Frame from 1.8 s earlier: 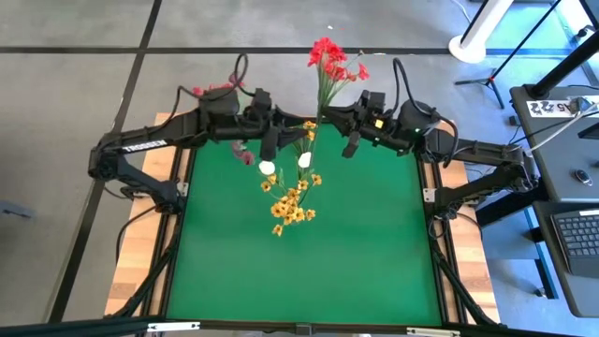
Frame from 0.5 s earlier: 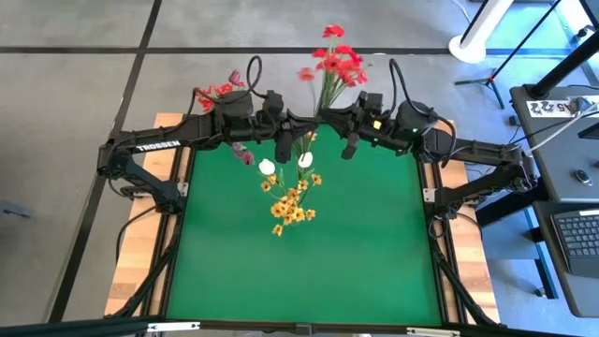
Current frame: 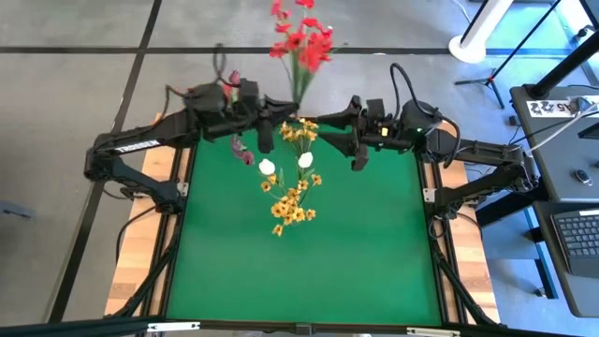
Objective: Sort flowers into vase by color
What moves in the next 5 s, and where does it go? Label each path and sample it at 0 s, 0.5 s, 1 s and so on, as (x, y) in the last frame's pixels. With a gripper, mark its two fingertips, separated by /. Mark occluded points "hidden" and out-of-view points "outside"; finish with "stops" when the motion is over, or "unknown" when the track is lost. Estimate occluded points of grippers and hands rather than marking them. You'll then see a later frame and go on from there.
red flower bunch: (302, 51) (240, 67) (210, 91) (206, 103) (211, 96) (213, 95) (216, 93) (219, 92) (219, 90) (228, 95) (227, 99)
robot's left gripper: (298, 106)/(298, 106) (237, 95)/(237, 95) (228, 123)/(228, 123) (225, 125)/(225, 125) (228, 121)/(228, 121) (231, 118)/(231, 118) (230, 119)/(230, 119) (234, 120)/(234, 120) (234, 115)/(234, 115) (240, 119)/(240, 119) (241, 130)/(244, 132)
robot's right gripper: (319, 132)/(319, 119) (332, 160)/(330, 140) (345, 156)/(350, 141) (341, 163)/(346, 150) (335, 166)/(340, 153) (332, 166)/(337, 153) (332, 167)/(336, 154) (332, 167)/(336, 154) (331, 168)/(335, 155) stops

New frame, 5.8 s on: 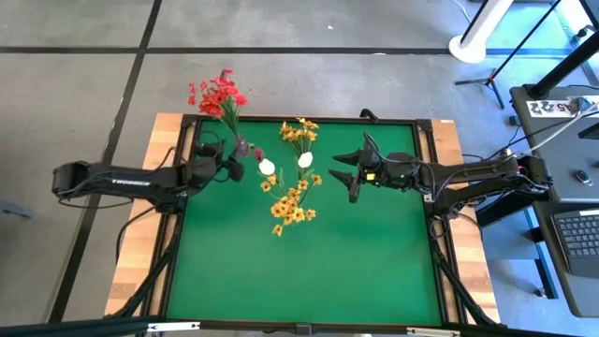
yellow flower bunch: (300, 139) (300, 139) (300, 139) (300, 138) (299, 134) (317, 103) (326, 134) (353, 168) (332, 171) (311, 174) (295, 175)
robot's left gripper: (228, 140)/(239, 147) (242, 160)/(248, 167) (243, 165)/(246, 174) stops
robot's right gripper: (329, 170)/(333, 158) (333, 154)/(342, 147) (308, 157)/(317, 151) (303, 165)/(312, 159) (316, 162)/(317, 161) (335, 129)/(336, 129) (337, 157)/(338, 157) (340, 188)/(340, 188) (305, 196)/(305, 196) (299, 187)/(299, 186) (292, 190)/(293, 189)

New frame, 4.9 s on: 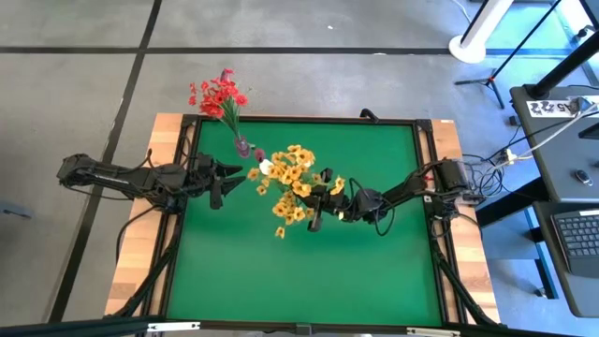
yellow flower bunch: (295, 176) (297, 181) (299, 188) (301, 194) stops
robot's left gripper: (243, 169)/(245, 178) (243, 169)/(245, 178) (243, 170)/(245, 179) (243, 170)/(245, 179) (242, 167)/(245, 177) (230, 154)/(232, 165) (214, 157)/(214, 161) (220, 162)/(220, 162) (221, 167)/(221, 167) (224, 180)/(224, 180) (234, 188)/(234, 188)
robot's right gripper: (293, 189)/(293, 189) (290, 196)/(290, 196) (291, 200)/(291, 197) (303, 209)/(306, 198) (323, 209)/(326, 196) (349, 183)/(355, 170) (369, 184)/(374, 173) (388, 166)/(393, 159) (404, 177)/(404, 177) (384, 190)/(384, 190) (381, 189)/(381, 189)

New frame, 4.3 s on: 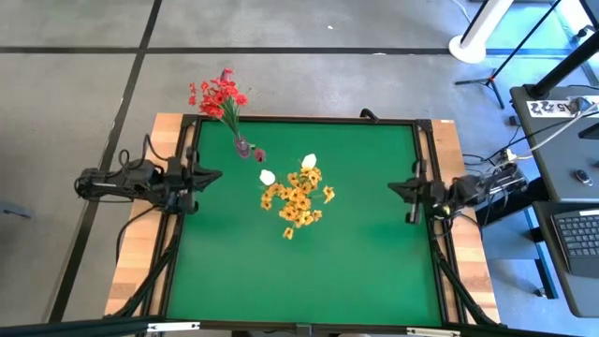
robot's left gripper: (222, 174)/(222, 174) (233, 186)/(233, 186) stops

